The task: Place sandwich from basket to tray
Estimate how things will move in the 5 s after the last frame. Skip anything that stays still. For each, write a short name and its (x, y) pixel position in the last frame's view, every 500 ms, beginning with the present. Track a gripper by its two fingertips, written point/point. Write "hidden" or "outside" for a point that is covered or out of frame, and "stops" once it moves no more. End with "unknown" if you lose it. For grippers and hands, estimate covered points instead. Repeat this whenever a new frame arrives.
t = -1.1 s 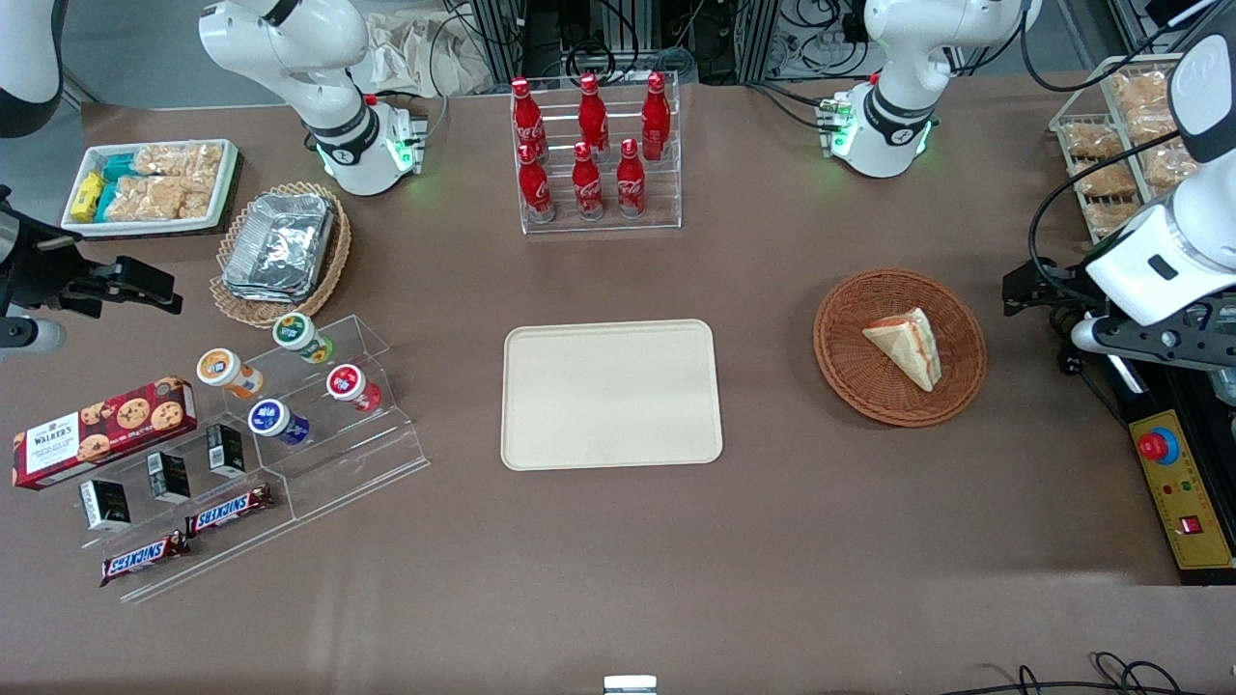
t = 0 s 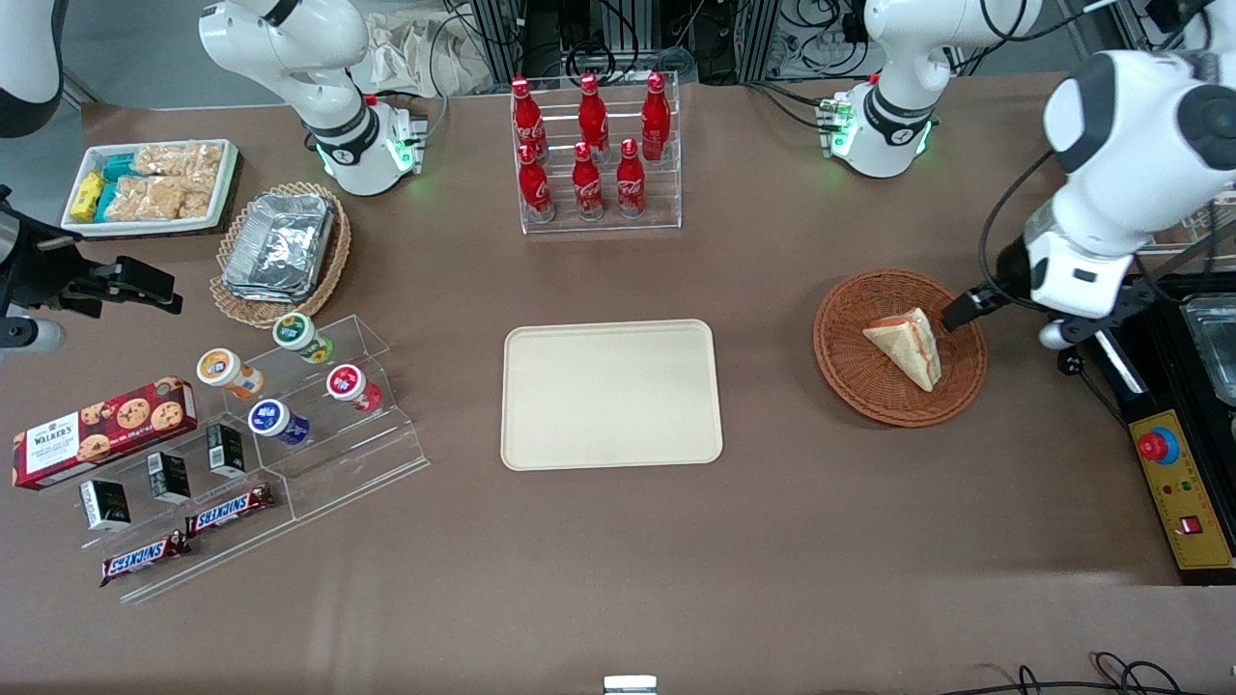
triangular sandwich: (906, 346) (906, 346) (906, 346) (906, 346) (910, 348) (929, 343) (880, 327) (782, 340) (719, 379) (684, 392) (682, 392)
gripper: (950, 329)/(1002, 303) (920, 327)/(964, 298) (903, 346)/(937, 312) (893, 348)/(922, 318) (901, 345)/(913, 332) (934, 330)/(944, 322) (884, 305)/(897, 299) (749, 305)/(763, 303) (696, 366)/(708, 365) (681, 372)/(692, 372) (669, 378)/(710, 376)

